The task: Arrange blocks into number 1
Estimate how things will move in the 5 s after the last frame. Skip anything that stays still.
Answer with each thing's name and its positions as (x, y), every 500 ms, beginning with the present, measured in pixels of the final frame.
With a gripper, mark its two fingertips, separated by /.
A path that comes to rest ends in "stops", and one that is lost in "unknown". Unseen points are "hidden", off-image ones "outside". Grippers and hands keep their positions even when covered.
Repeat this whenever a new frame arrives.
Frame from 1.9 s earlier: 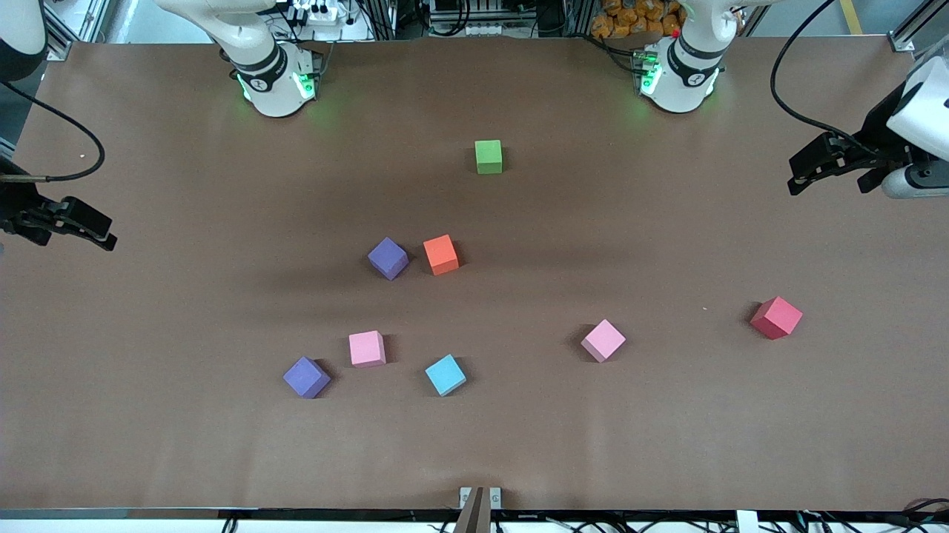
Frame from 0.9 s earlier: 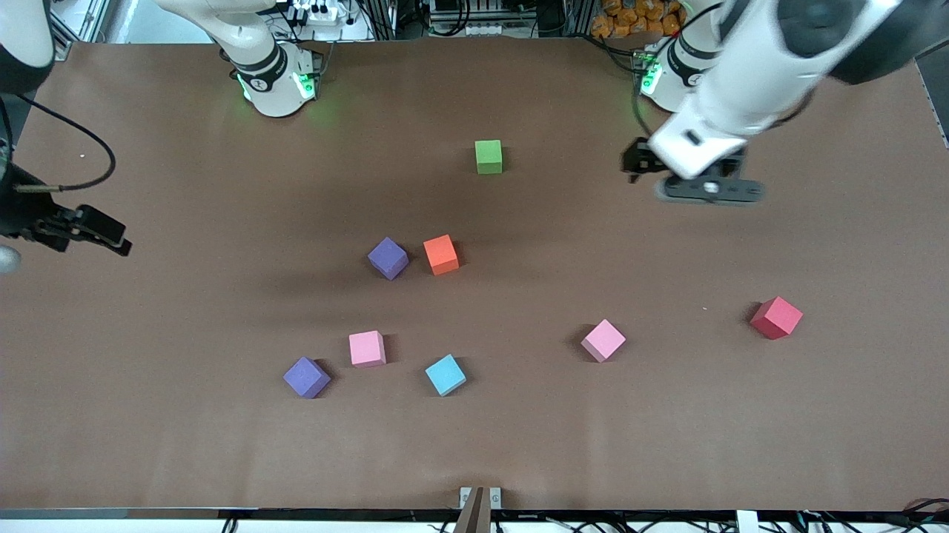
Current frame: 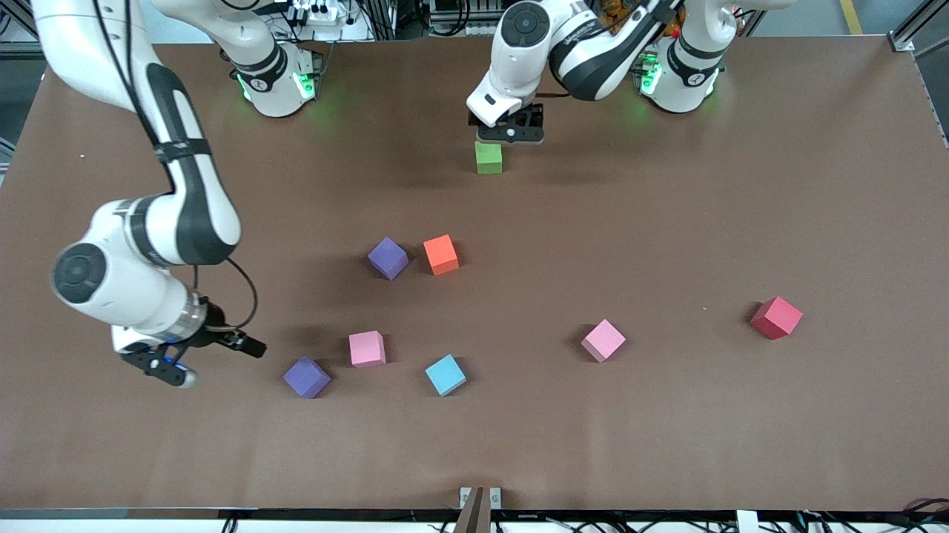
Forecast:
green block: (488, 155) (488, 155) (488, 155) (489, 157) (490, 158) (490, 158) (479, 140) (473, 130) (472, 127) hidden (472, 126)
purple block: (389, 258) (389, 258) (389, 258) (390, 257) (392, 257) (393, 256) (391, 257) (392, 258) (391, 259) (388, 252) (402, 222)
robot's left gripper: (482, 131)/(522, 133) (474, 128)/(511, 128) (479, 149)/(514, 147) (472, 150)/(508, 147) (472, 150)/(504, 148) (478, 154)/(497, 152) (465, 133)/(484, 131) (461, 120)/(480, 119) (448, 128)/(483, 125) (459, 174)/(495, 166) (473, 225)/(510, 211)
robot's right gripper: (223, 334)/(260, 351) (272, 300)/(305, 318) (327, 257)/(355, 278) (342, 253)/(370, 273) (359, 252)/(386, 271) (367, 252)/(393, 272) (367, 254)/(393, 275) (377, 255)/(396, 269) (380, 257)/(396, 268) (366, 258)/(384, 267) (379, 224)/(400, 229)

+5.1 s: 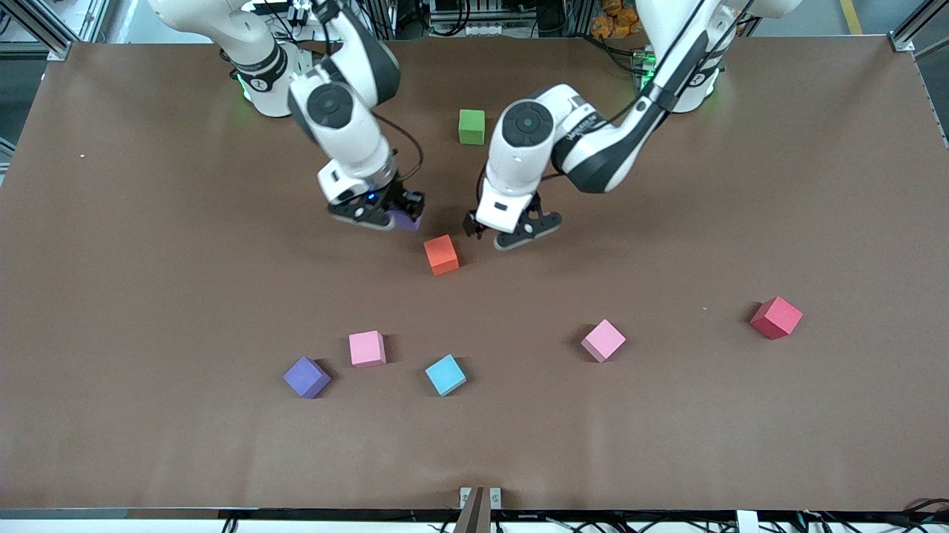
purple block: (405, 215) (427, 192) (450, 170) (469, 151) (470, 150) (469, 154) (469, 154) hidden hidden hidden hidden
pink block: (603, 341) (603, 341) (603, 341) (603, 341) (604, 340) (601, 337) (554, 306) (519, 258) (492, 210) hidden hidden
robot's left gripper: (479, 237)/(516, 221) (564, 310)/(599, 289) (597, 353)/(626, 325) (596, 357)/(624, 330) (594, 353)/(622, 326) (595, 349)/(613, 331) (544, 314)/(565, 300) (503, 258)/(525, 250) (467, 208)/(490, 202) (460, 189)/(483, 185) (455, 178)/(478, 176)
robot's right gripper: (393, 212)/(415, 216) (442, 165)/(463, 168) (457, 150)/(478, 152) (459, 152)/(479, 153) (458, 150)/(481, 151) (449, 156)/(484, 158) (386, 195)/(420, 207) (283, 269)/(307, 293) (256, 326)/(286, 351) (273, 351)/(302, 378) (279, 359)/(306, 387)

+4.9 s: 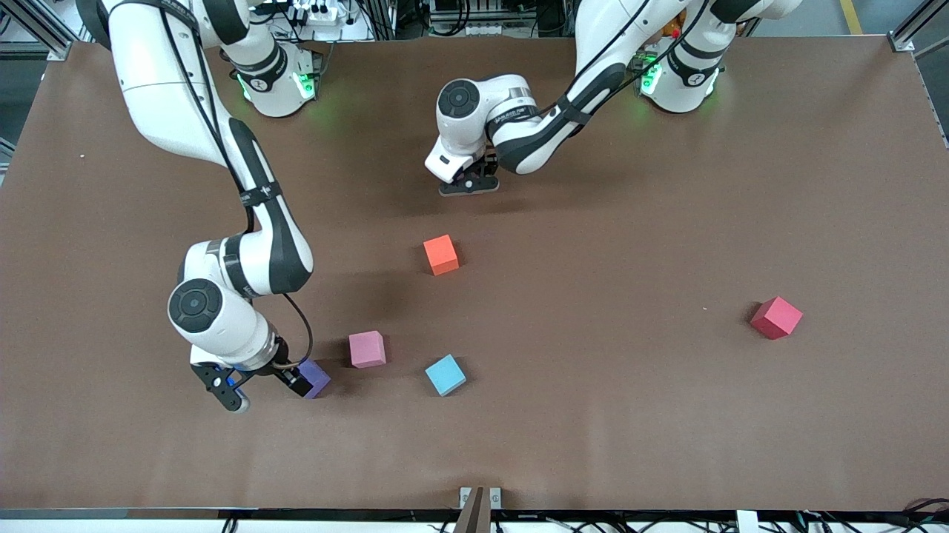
orange block: (440, 255) (440, 255) (440, 255) (440, 255) (440, 255) (440, 255) (440, 255) (442, 254) (444, 253) (449, 246) (468, 209)
robot's left gripper: (455, 180)/(478, 177) (455, 176)/(477, 174) (448, 184)/(484, 179) (491, 233)/(529, 219) (572, 289)/(611, 271) (625, 310)/(666, 293) (689, 318)/(732, 304) (721, 312)/(764, 302) (744, 309)/(787, 301) (734, 310)/(777, 303) (755, 309)/(792, 293)
robot's right gripper: (277, 359)/(305, 387) (293, 358)/(322, 385) (327, 350)/(361, 371) (338, 349)/(375, 363) (348, 339)/(386, 352) (398, 261)/(425, 283) (404, 247)/(421, 277) (415, 243)/(432, 271) (425, 242)/(444, 268) (433, 244)/(450, 260) (456, 209)/(480, 215)

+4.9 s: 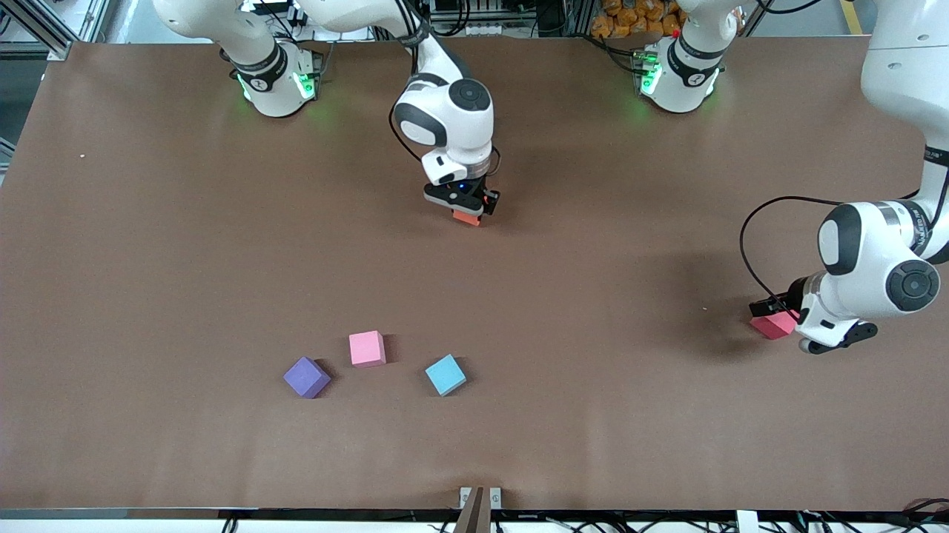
red block: (776, 317) (776, 317) (776, 317) (777, 315) (729, 312) (668, 297) (596, 270) (523, 243) (491, 231) (485, 228) (479, 226)
robot's left gripper: (755, 308)/(793, 294) (760, 321)/(791, 298) (766, 329)/(795, 304) (765, 327)/(788, 308) (734, 317)/(756, 305) (636, 301)/(664, 300) (546, 264)/(573, 270) (498, 242)/(524, 247) (468, 228)/(493, 230) (456, 232)/(481, 233) (456, 231)/(481, 231)
robot's right gripper: (456, 210)/(479, 217) (453, 214)/(477, 217) (456, 211)/(480, 213) (455, 204)/(489, 206) (445, 210)/(483, 213) (355, 234)/(393, 247) (247, 256)/(291, 268) (148, 267)/(199, 276) (94, 271)/(152, 280) (85, 259)/(145, 265) (92, 253)/(150, 258)

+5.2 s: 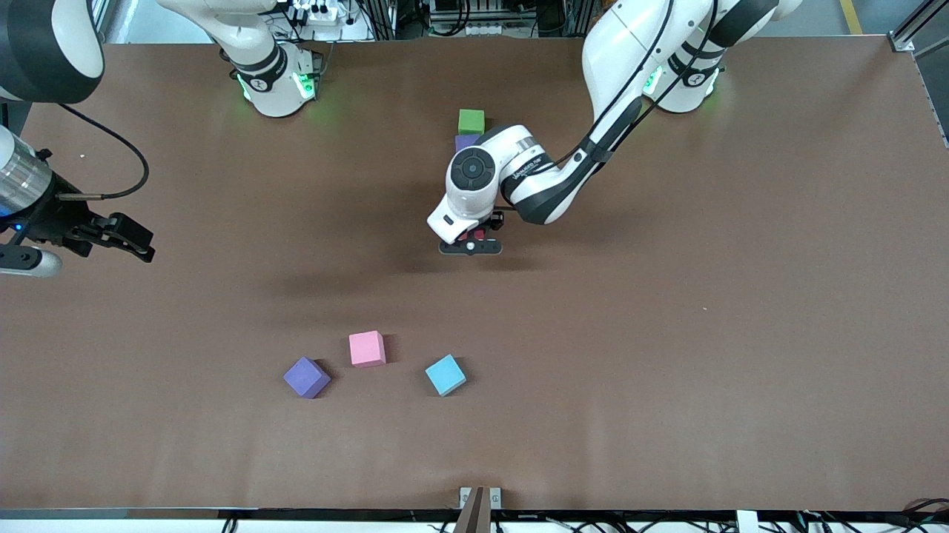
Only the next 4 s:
robot's left gripper: (456, 229)/(480, 229) (459, 223)/(483, 223) (453, 225)/(488, 223) (478, 264)/(520, 256) (606, 290)/(654, 278) (732, 267)/(787, 252) (802, 234)/(865, 219) (799, 227)/(858, 214) (798, 211)/(860, 206)

